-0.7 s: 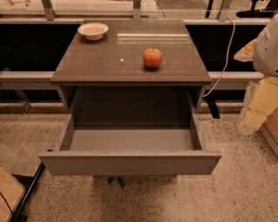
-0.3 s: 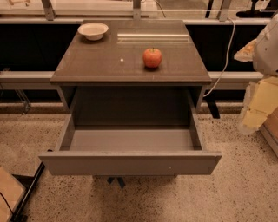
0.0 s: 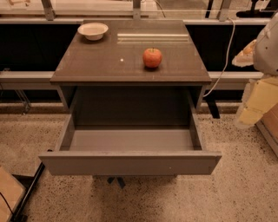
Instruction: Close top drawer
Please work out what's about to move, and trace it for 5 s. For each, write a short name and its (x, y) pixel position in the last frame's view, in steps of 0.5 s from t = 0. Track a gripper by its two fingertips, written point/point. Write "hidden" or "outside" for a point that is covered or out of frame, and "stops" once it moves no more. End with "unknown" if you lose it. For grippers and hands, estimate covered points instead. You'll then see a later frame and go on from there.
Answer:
gray top drawer: (131, 131) (131, 131) (131, 131) (131, 131) (131, 131) (131, 131) (131, 130) (131, 127) (131, 125) (131, 121) (131, 117)
robot gripper with yellow fingers: (240, 125)/(233, 63) (230, 108)/(227, 82) (218, 115)/(215, 106) (201, 139)/(199, 134) (195, 150)/(193, 146) (184, 162)/(181, 157) (177, 166)/(175, 161) (174, 166)/(172, 162) (170, 167)/(169, 163) (170, 164)/(168, 160) (168, 156)/(166, 153)

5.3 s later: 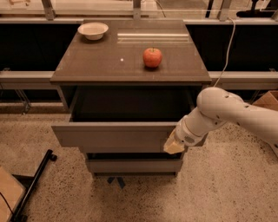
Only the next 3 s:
gray top drawer: (131, 114) (131, 110) (131, 107) (131, 103) stops
robot gripper with yellow fingers: (166, 151)/(164, 148) (165, 145)/(163, 141) (163, 135)/(161, 131) (160, 123)/(158, 120) (159, 123)/(157, 114) (159, 128)/(158, 113) (159, 134)/(159, 111)

